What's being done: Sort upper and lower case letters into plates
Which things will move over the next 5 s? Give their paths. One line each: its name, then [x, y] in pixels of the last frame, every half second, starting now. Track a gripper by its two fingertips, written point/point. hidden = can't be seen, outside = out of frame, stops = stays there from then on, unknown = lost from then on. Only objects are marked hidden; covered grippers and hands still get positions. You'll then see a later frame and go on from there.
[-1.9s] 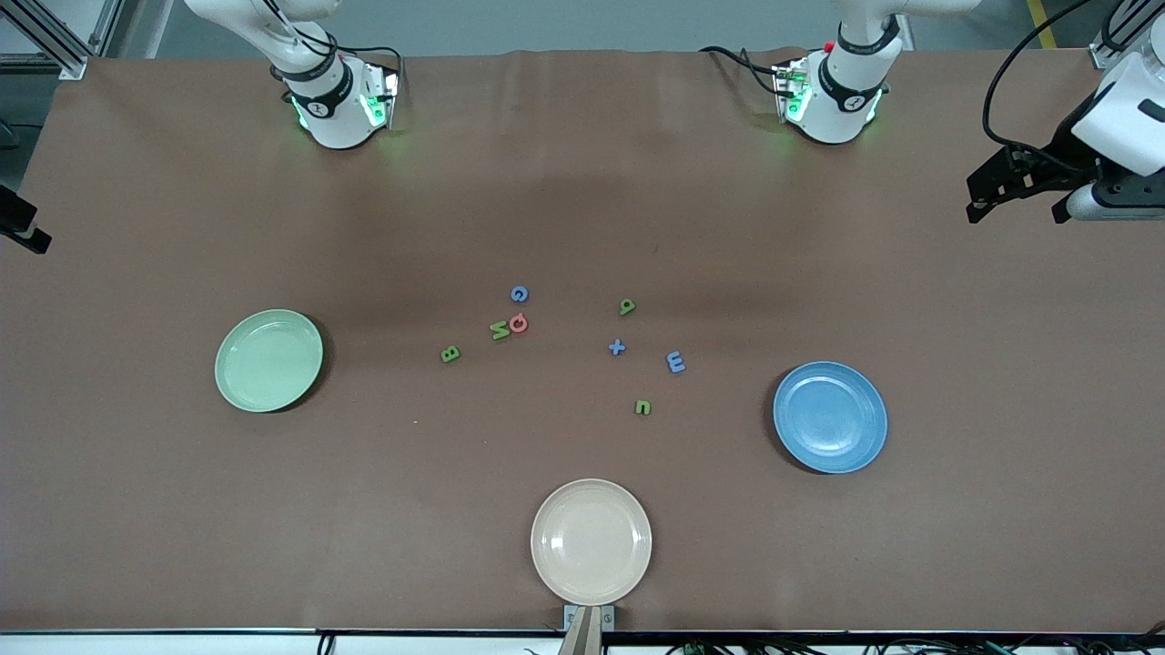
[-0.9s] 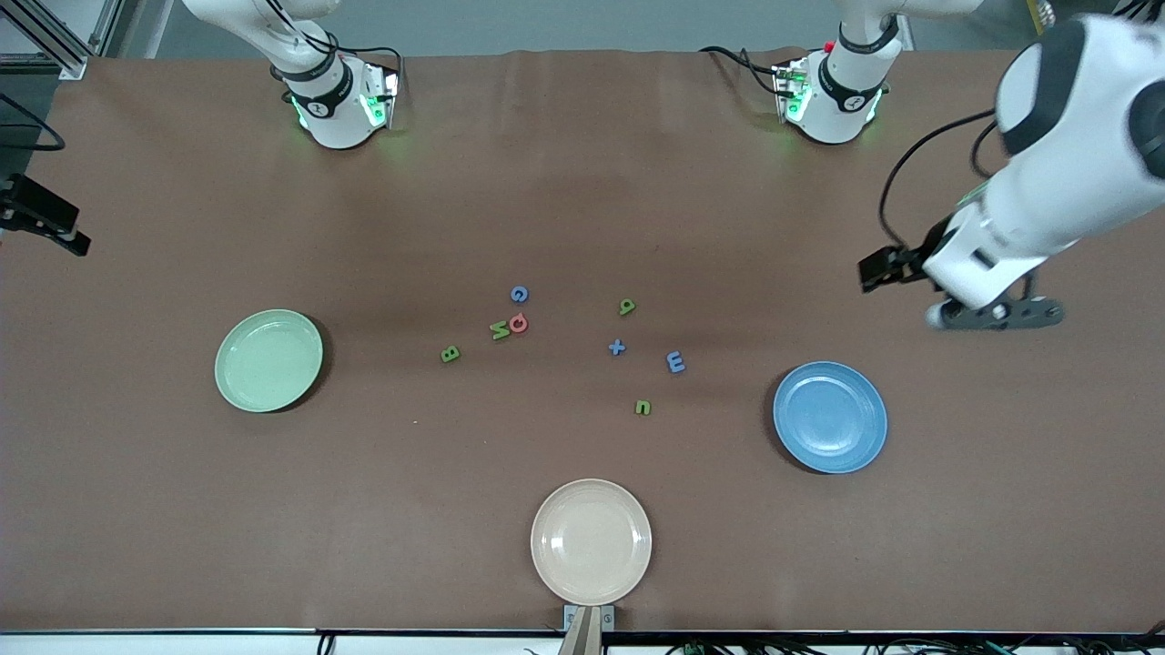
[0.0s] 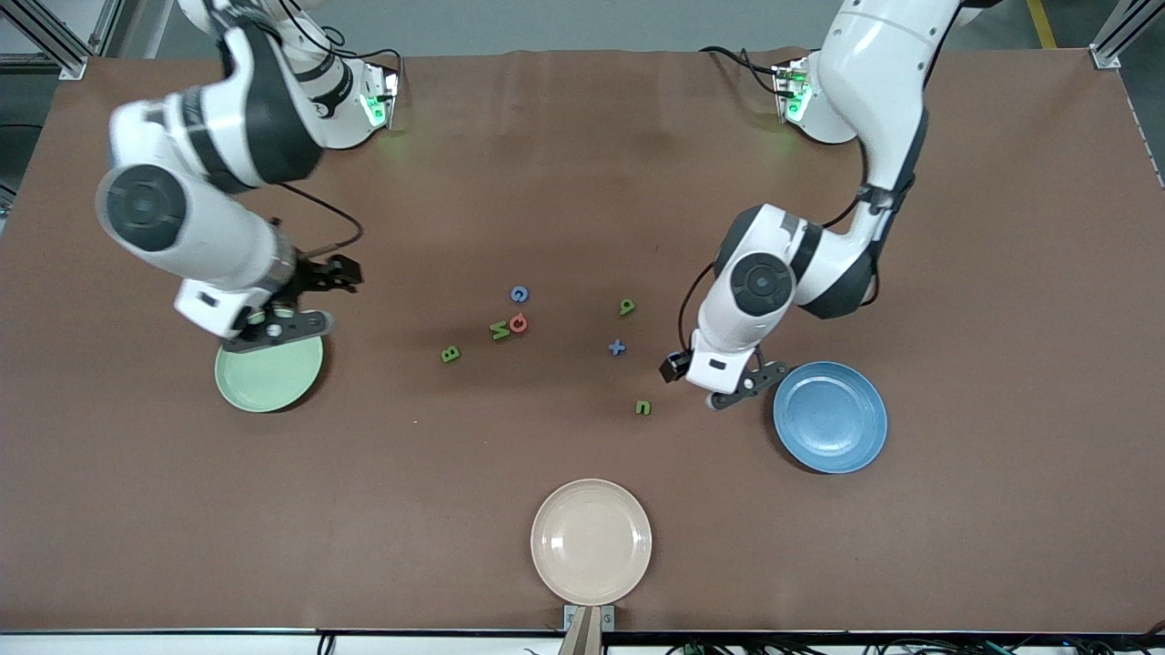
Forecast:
blue letter m: [675, 362] hidden hidden hidden hidden [834, 411] hidden [834, 411] stops
robot's left gripper: [676, 376]/[718, 355] [660, 374]/[693, 358] [661, 369]/[686, 357] [671, 372]/[683, 367] [769, 416]/[783, 412] [822, 415]/[842, 409] [803, 423]/[850, 410] [716, 421]/[763, 414] [650, 411]/[687, 414] [629, 409]/[660, 413] [630, 407]/[652, 410]
robot's right gripper: [290, 301]/[350, 287] [395, 326]/[443, 308] [410, 346]/[453, 326] [422, 361]/[465, 340] [427, 364]/[466, 345] [435, 362]/[463, 348] [441, 361]/[458, 353] [440, 356]/[455, 348] [329, 342]/[345, 332] [225, 343]/[241, 334] [243, 353]/[259, 345]

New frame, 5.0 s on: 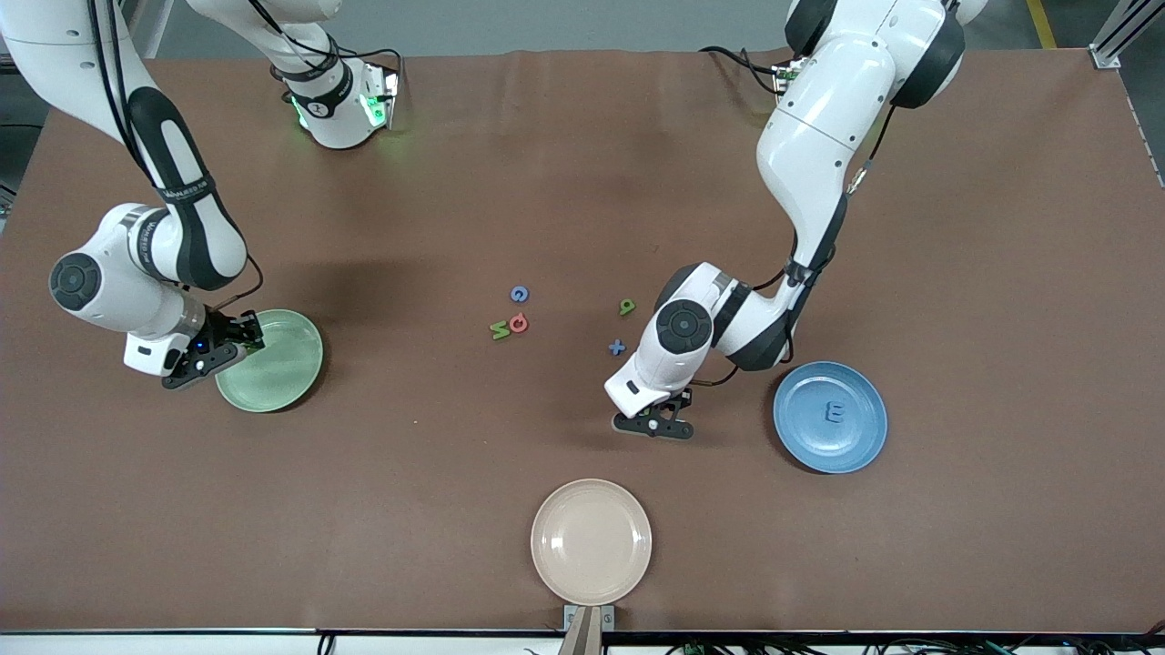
robot's left gripper: [630, 407]/[652, 410] [641, 415]/[654, 417] [733, 438]/[747, 438] [805, 436]/[819, 435] [795, 431]/[836, 428] [683, 399]/[729, 383] [619, 369]/[659, 346] [602, 362]/[632, 341] [604, 356]/[625, 341] [608, 349]/[618, 342] [648, 389]/[659, 382]
robot's right gripper: [243, 353]/[259, 345] [255, 345]/[270, 337] [260, 342]/[276, 334] [255, 345]/[293, 328] [327, 311]/[370, 318] [442, 283]/[479, 314] [482, 303]/[507, 339] [487, 311]/[506, 343] [493, 316]/[508, 343] [500, 325]/[508, 339] [502, 322]/[510, 335]

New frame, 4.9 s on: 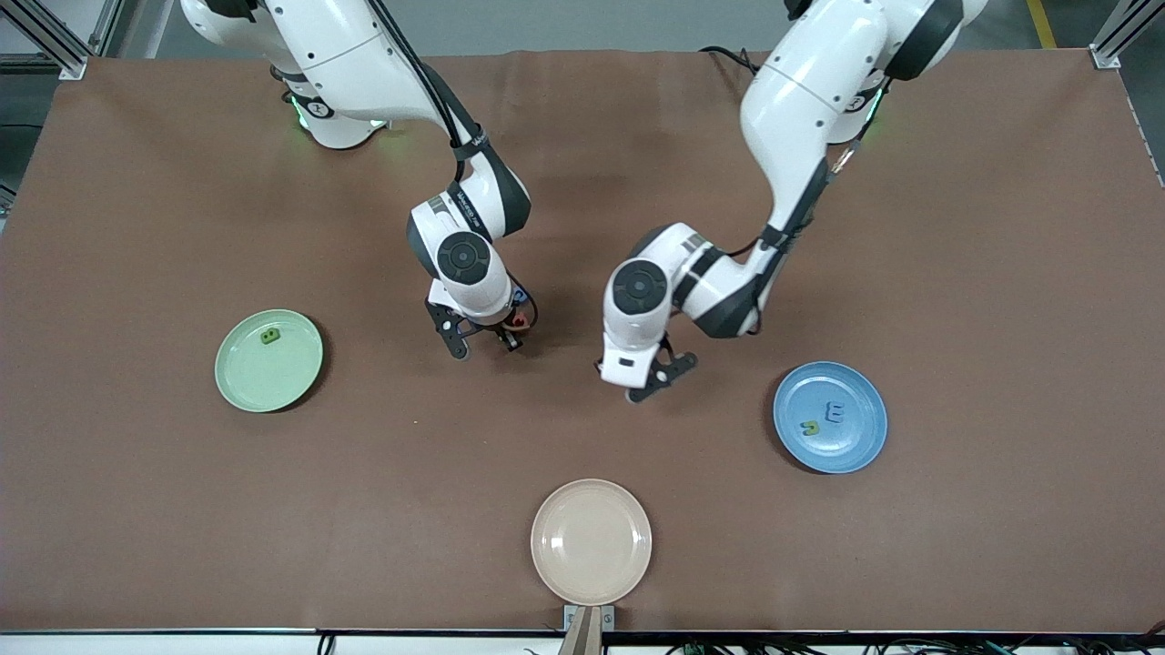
robot's left gripper: [623, 369]/[635, 362] [727, 421]/[739, 415] [790, 426]/[803, 421] [799, 424]/[834, 409] [725, 388]/[771, 366] [648, 355]/[688, 329] [625, 343]/[657, 313] [610, 328]/[635, 298] [607, 323]/[629, 295] [613, 322]/[634, 294] [617, 320]/[633, 298]
robot's right gripper: [502, 324]/[510, 337] [473, 314]/[484, 326] [347, 329]/[364, 334] [258, 353]/[276, 353] [274, 349]/[291, 348] [280, 349]/[296, 348] [275, 347]/[304, 345] [287, 329]/[336, 325] [398, 315]/[448, 311] [467, 324]/[514, 321] [492, 323]/[536, 320]

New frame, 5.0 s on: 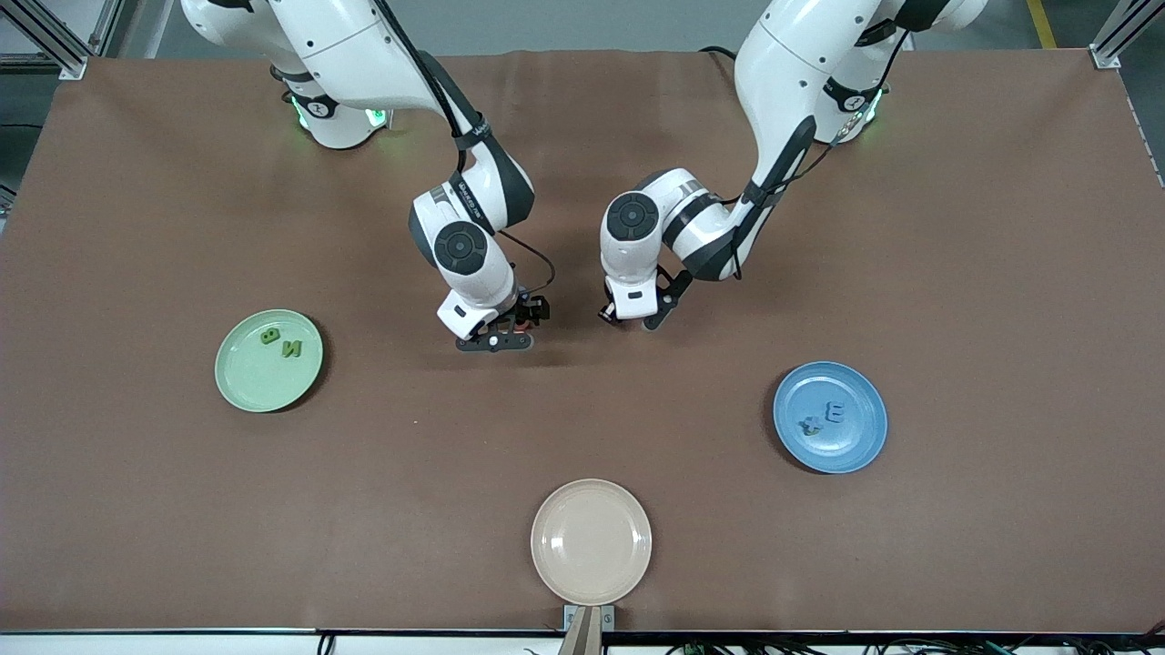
red letter Q: [521, 320] hidden hidden hidden hidden [399, 322] hidden hidden hidden hidden [264, 369]
robot's left gripper: [617, 319]/[633, 298] [627, 325]/[638, 312] [701, 386]/[716, 373] [781, 412]/[798, 401] [817, 410]/[838, 397] [811, 422]/[854, 396] [885, 442]/[939, 423] [948, 379]/[1016, 364] [990, 278]/[1067, 268] [986, 221]/[1061, 216] [963, 212]/[1039, 211]
robot's right gripper: [493, 323]/[536, 320] [503, 322]/[535, 320] [511, 323]/[532, 322] [514, 324]/[531, 323] [491, 319]/[509, 318] [393, 320]/[412, 316] [283, 345]/[300, 337] [237, 361]/[254, 352] [239, 376]/[256, 367] [248, 376]/[264, 367] [247, 375]/[278, 357]

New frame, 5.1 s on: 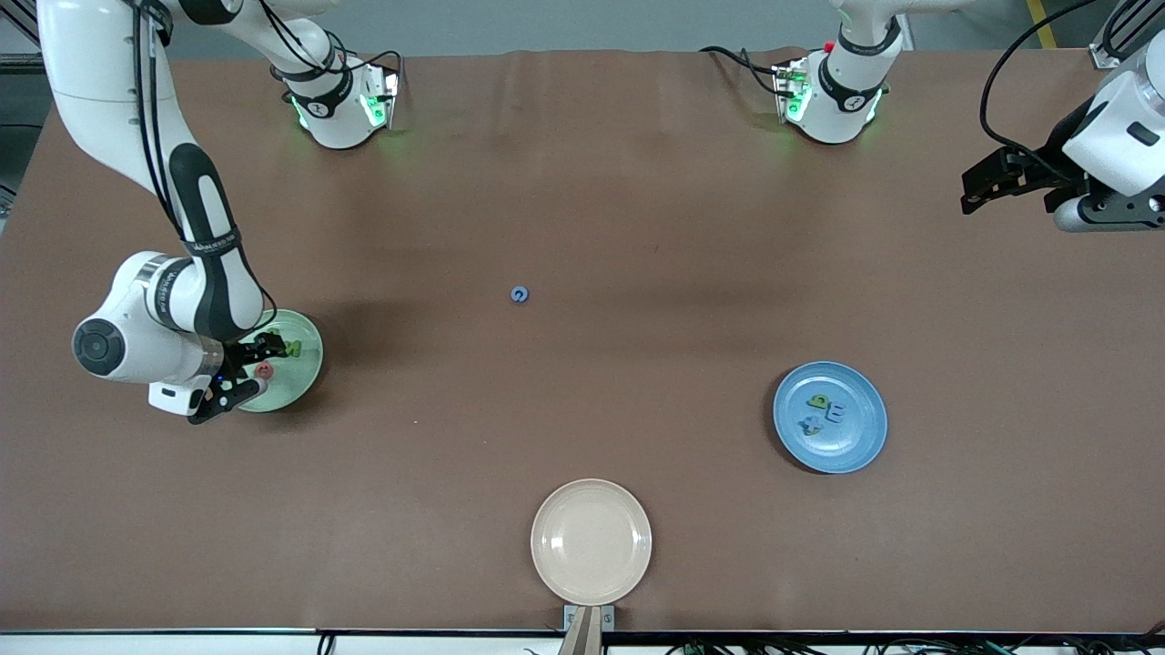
robot's right gripper: [246, 372]/[282, 353] [289, 335]/[337, 324] [404, 295]/[453, 306] [488, 279]/[531, 297] [497, 278]/[538, 296] [502, 286]/[529, 299] [509, 291]/[530, 301] [516, 292]/[530, 298] [469, 290]/[485, 295] [320, 326]/[339, 324] [268, 357]/[286, 352]

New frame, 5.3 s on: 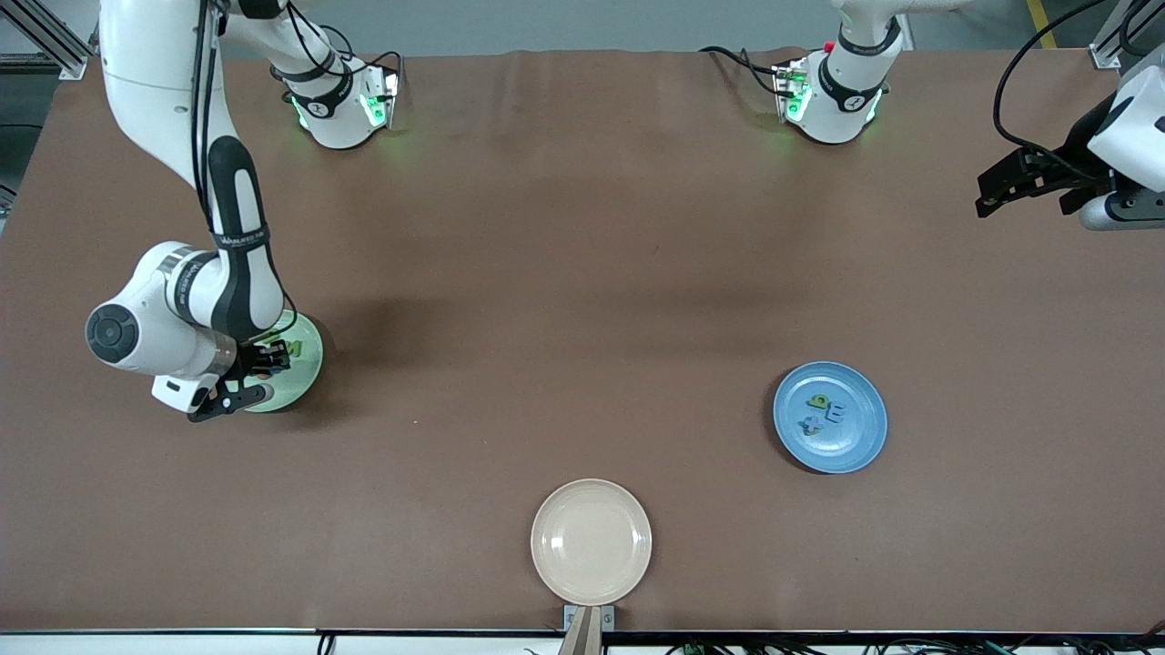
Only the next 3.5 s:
robot's right gripper: [269, 370]/[286, 364] [281, 381]/[297, 375] [277, 381]/[307, 370] [250, 339]/[298, 330] [195, 268]/[253, 264] [148, 239]/[214, 237] [72, 237]/[148, 236] [41, 263]/[119, 263]

